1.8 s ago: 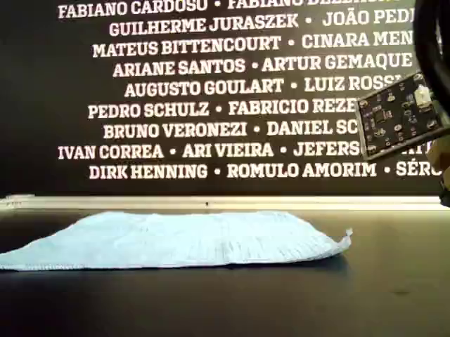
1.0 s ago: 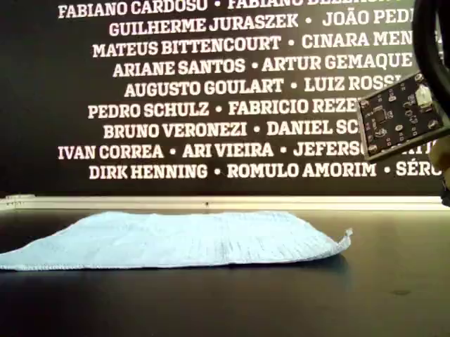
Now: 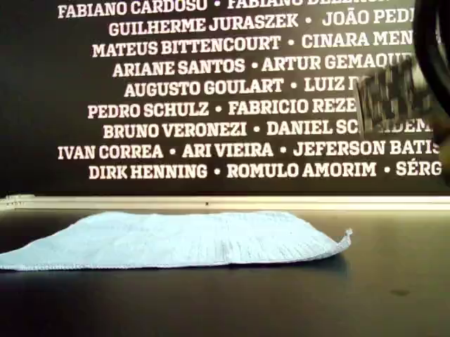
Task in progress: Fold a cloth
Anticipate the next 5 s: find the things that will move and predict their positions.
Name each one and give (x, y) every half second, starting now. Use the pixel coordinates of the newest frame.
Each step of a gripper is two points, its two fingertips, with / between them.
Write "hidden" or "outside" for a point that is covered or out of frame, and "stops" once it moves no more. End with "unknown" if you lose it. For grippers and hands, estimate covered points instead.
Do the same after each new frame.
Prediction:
light blue cloth: (183, 240) (183, 240) (183, 240) (183, 240) (183, 240) (183, 240) (183, 240) (183, 240) (181, 237) (177, 232) (179, 226)
left gripper: outside outside outside (0, 265)/(37, 240) (22, 269)/(59, 233) (27, 264)/(62, 231) (27, 262)/(53, 238) (27, 261)/(41, 247) (20, 258)/(28, 247) (9, 254)/(12, 243) (23, 237)/(26, 226)
right gripper: (443, 183)/(433, 152) (380, 226)/(366, 191) (360, 243)/(347, 212) (340, 259)/(328, 234) (330, 260)/(319, 237) (328, 259)/(317, 236) (329, 259)/(320, 241) (329, 260)/(324, 247) (333, 247)/(329, 237) (340, 226)/(336, 217) (335, 208)/(331, 201)

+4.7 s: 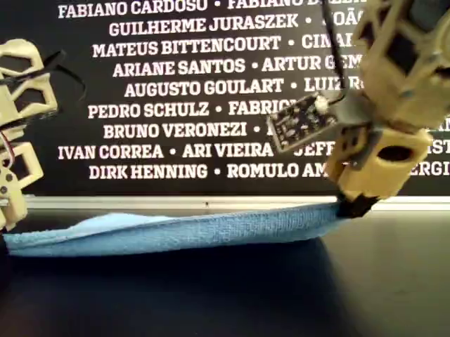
light blue cloth: (176, 230) (182, 224) (188, 217) (192, 212) (200, 210) (205, 210) (197, 220) (191, 227) stops
left gripper: (4, 253)/(6, 241) (35, 226)/(39, 217) (65, 199)/(72, 193) (91, 183)/(99, 179) (109, 186)/(117, 181) (116, 187)/(124, 183) (116, 187)/(128, 180) (115, 190)/(130, 173) (98, 131)/(112, 114) (39, 40)/(46, 25) outside
right gripper: (342, 217)/(338, 209) (330, 202)/(326, 196) (318, 187)/(313, 183) (306, 173)/(301, 169) (307, 166)/(302, 163) (309, 167)/(304, 164) (320, 174)/(311, 167) (334, 156)/(324, 146) (335, 84)/(328, 72) outside (413, 16)/(410, 8)

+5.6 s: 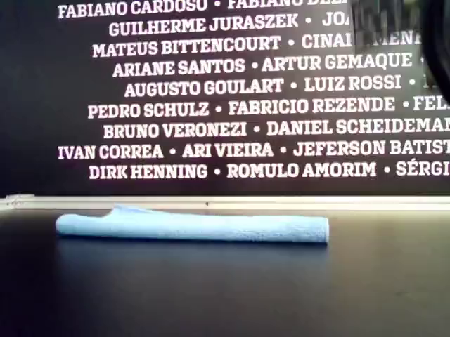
left gripper: outside outside outside outside outside (34, 237)/(57, 199) (62, 240)/(81, 202) (82, 237)/(95, 199) (86, 237)/(95, 208) (86, 237)/(91, 223) (67, 239)/(70, 229)
right gripper: (433, 91)/(426, 77) (437, 171)/(431, 157) (431, 189)/(425, 177) (405, 198)/(397, 182) (366, 218)/(358, 194) (330, 239)/(320, 209) (315, 246)/(305, 216) (310, 243)/(301, 213) (309, 241)/(302, 219) (309, 241)/(304, 230) (319, 238)/(315, 230)

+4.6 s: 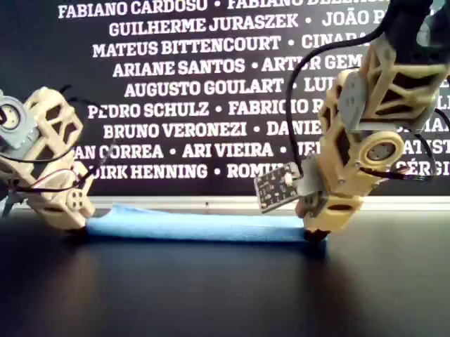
light blue cloth: (193, 227) (190, 229) (187, 231) (183, 235) (181, 244) (185, 247) stops
left gripper: (86, 237)/(90, 226) (62, 240)/(65, 230) (39, 244)/(40, 234) (18, 249)/(17, 240) (5, 256)/(10, 241) outside outside outside outside outside outside
right gripper: (309, 241)/(304, 232) (322, 237)/(317, 230) (335, 234)/(330, 227) (347, 235)/(341, 230) (355, 236)/(347, 221) (372, 202)/(362, 188) (385, 192)/(376, 177) (395, 206)/(384, 183) (377, 244)/(364, 204) (373, 251)/(359, 214) (370, 259)/(354, 224)

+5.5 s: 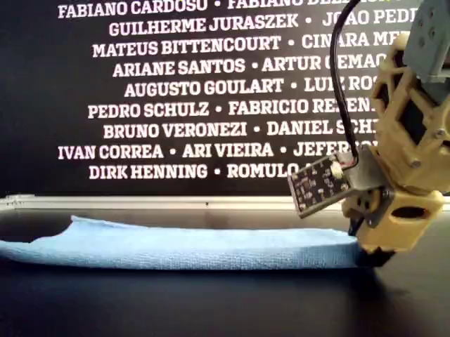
light blue cloth: (187, 248) (187, 248) (187, 248) (198, 230) (177, 223) (131, 231) (119, 236) (117, 242) stops
right gripper: (366, 267)/(349, 234) (366, 264)/(353, 242) (366, 262)/(356, 249) (338, 189)/(331, 182) (241, 146)/(235, 141) (111, 156)/(105, 150) (79, 183)/(72, 177) (89, 190)/(79, 180) (240, 122)/(230, 110) (350, 72)/(342, 58) outside

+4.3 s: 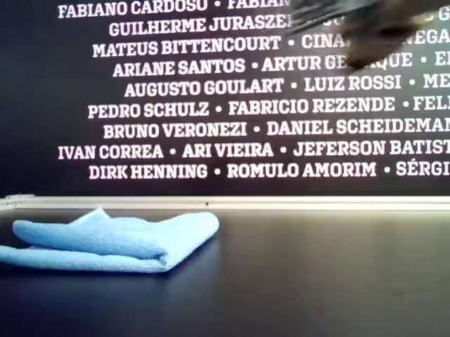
right gripper: (350, 72)/(342, 58) outside outside outside outside outside (449, 168)/(446, 154) (449, 176)/(446, 162) stops

